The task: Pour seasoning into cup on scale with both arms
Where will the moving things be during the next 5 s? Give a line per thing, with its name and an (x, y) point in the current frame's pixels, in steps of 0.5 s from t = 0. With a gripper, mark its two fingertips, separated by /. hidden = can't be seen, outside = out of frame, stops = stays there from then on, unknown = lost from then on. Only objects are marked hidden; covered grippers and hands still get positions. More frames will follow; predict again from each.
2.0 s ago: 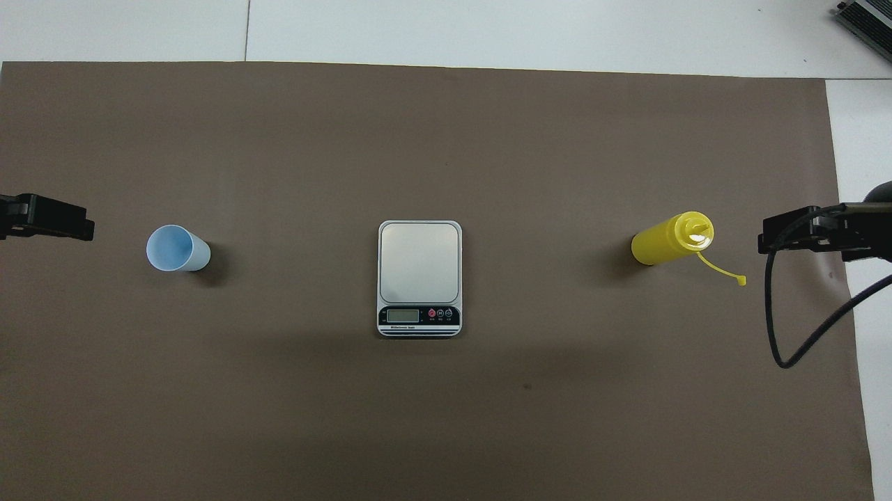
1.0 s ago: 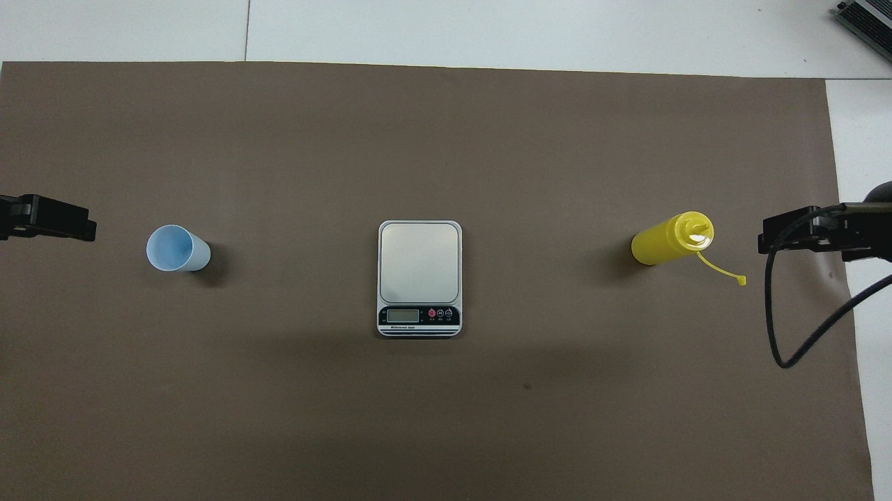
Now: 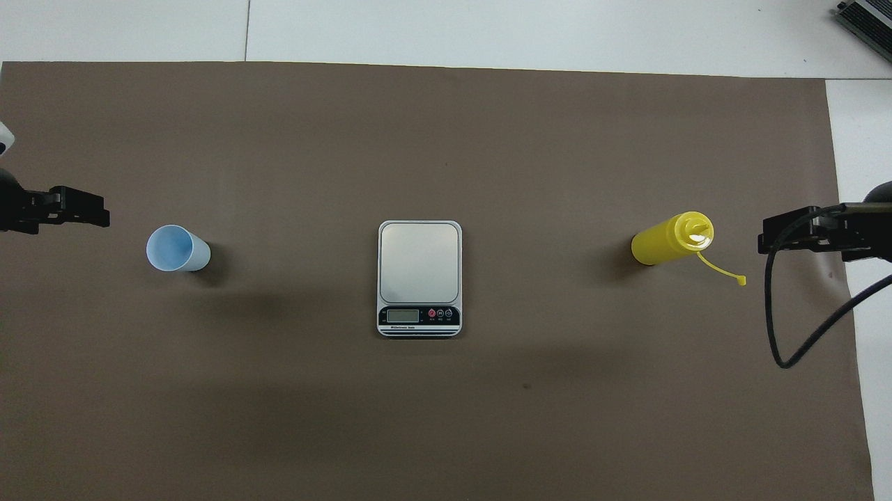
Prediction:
light blue cup: (178, 249) (178, 249) (178, 249) (178, 249) (178, 248) (178, 240) (184, 218) (251, 219) (322, 228) (386, 240) (412, 253)
robot's left gripper: (99, 217)/(31, 224) (138, 222)/(81, 233) (160, 243)/(107, 256) (173, 248)/(123, 260) (167, 253)/(143, 259) (141, 241)/(140, 241) (140, 216)/(139, 216) (226, 219)/(225, 219) (299, 231)/(297, 231) (366, 244)/(365, 245) (393, 260)/(391, 260)

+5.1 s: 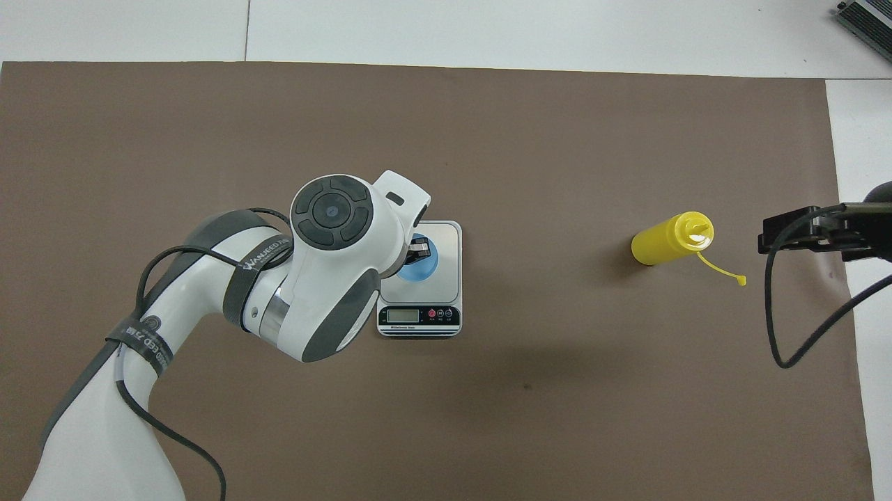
robot's left gripper: (393, 260)/(392, 260) (395, 260)/(393, 260) (399, 263)/(398, 263) (413, 254)/(378, 262) (355, 220)/(298, 235) (246, 221)/(182, 226) (138, 231)/(69, 227) (61, 225)/outside (75, 227)/outside (93, 225)/(13, 224) (88, 230)/(7, 229)
robot's right gripper: (845, 250)/(765, 243) (845, 250)/(765, 243) (845, 250)/(765, 243) (846, 250)/(766, 243) (846, 250)/(766, 243) (841, 250)/(761, 244) (829, 241)/(755, 248) (821, 236)/(766, 261) (798, 247)/(757, 280) (764, 238)/(733, 276) (748, 237)/(722, 275)

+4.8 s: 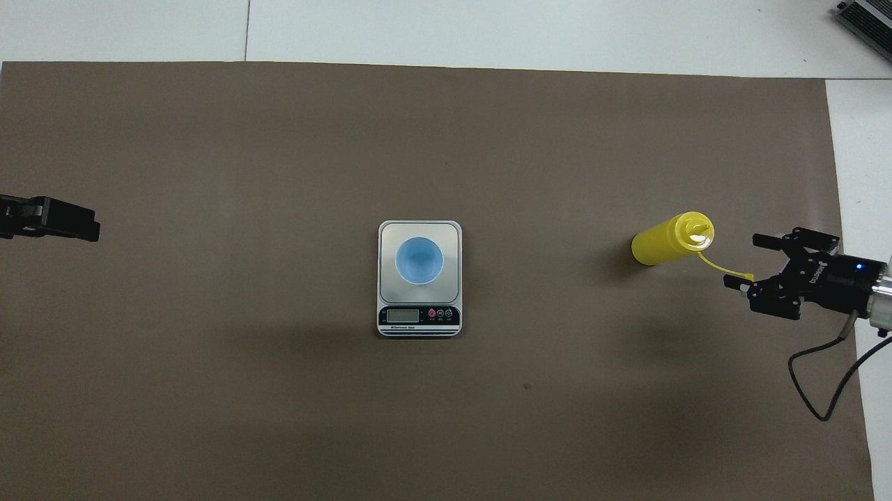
yellow squeeze bottle: (672, 239) (675, 237) (676, 238) (667, 239) (665, 239) (664, 237) (662, 233) (663, 217) (661, 191) (638, 169) (588, 178)
robot's right gripper: (752, 239)/(725, 277) (735, 235)/(710, 274) (712, 233)/(690, 271) (671, 234)/(652, 271) (671, 226)/(651, 263) (674, 219)/(651, 254) (656, 217)/(639, 242) (658, 206)/(641, 229) (659, 177)/(643, 204) (629, 156)/(612, 186) (587, 175)/(569, 207)

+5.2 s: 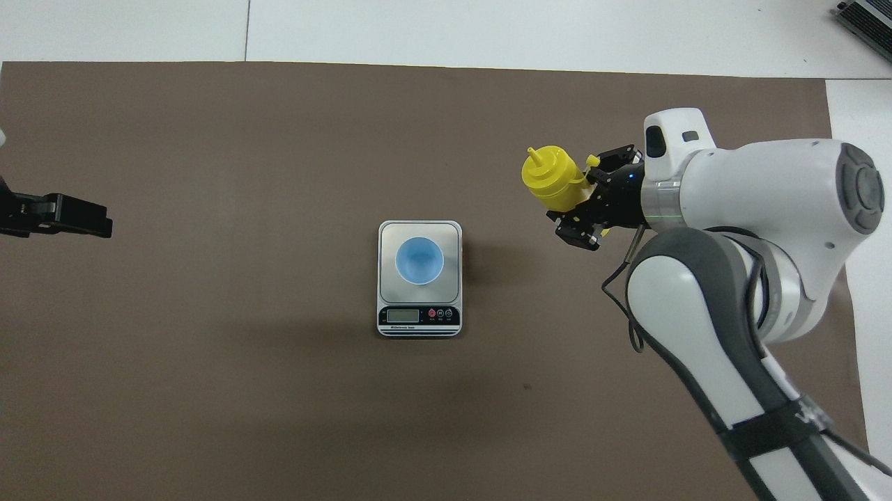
yellow squeeze bottle: (566, 186) (522, 202) (494, 195) (511, 192) (502, 191) (496, 196) (496, 198) (495, 198) (494, 197) (490, 194) (512, 187)
robot's right gripper: (570, 181)/(552, 214) (538, 192)/(521, 227) (508, 176)/(499, 213) (501, 172)/(503, 209) (491, 170)/(504, 203) (486, 174)/(506, 204) (485, 178)/(505, 207) (485, 178)/(505, 207) (483, 177)/(504, 205) (480, 174)/(501, 203) (500, 168)/(512, 204)

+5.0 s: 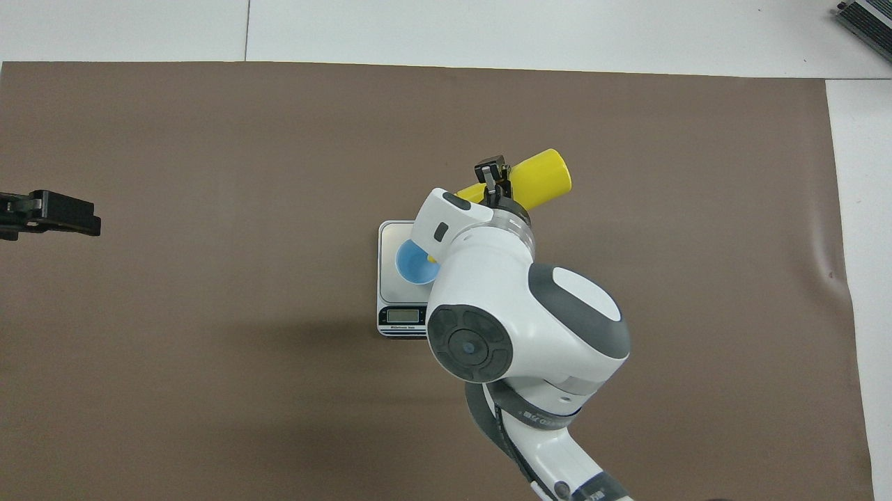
yellow squeeze bottle: (514, 186) (552, 198) (591, 188) (649, 191) (669, 203) (664, 208) (668, 214) (670, 219) stops
robot's right gripper: (503, 168)/(514, 205) (554, 172)/(554, 214) (604, 168)/(597, 209) (652, 179)/(643, 218) (659, 187)/(649, 221) (652, 192)/(642, 224) (658, 196)/(648, 226) (660, 203)/(650, 232) (676, 195)/(660, 239) (685, 212)/(673, 258) (733, 202)/(723, 252)

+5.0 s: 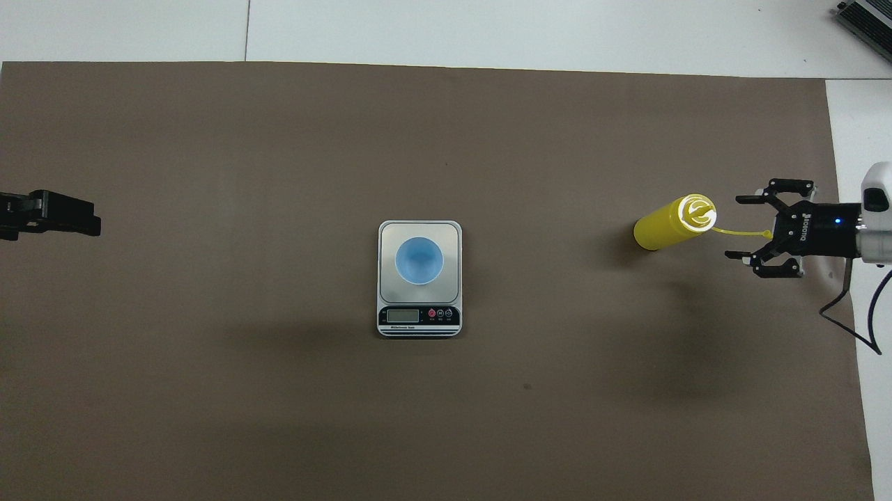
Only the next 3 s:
robot's right gripper: (739, 199)/(729, 250) (762, 192)/(743, 242) (761, 204)/(723, 241) (758, 200)/(698, 217) (777, 207)/(705, 221) (797, 221)/(717, 227) (807, 224)/(726, 227)

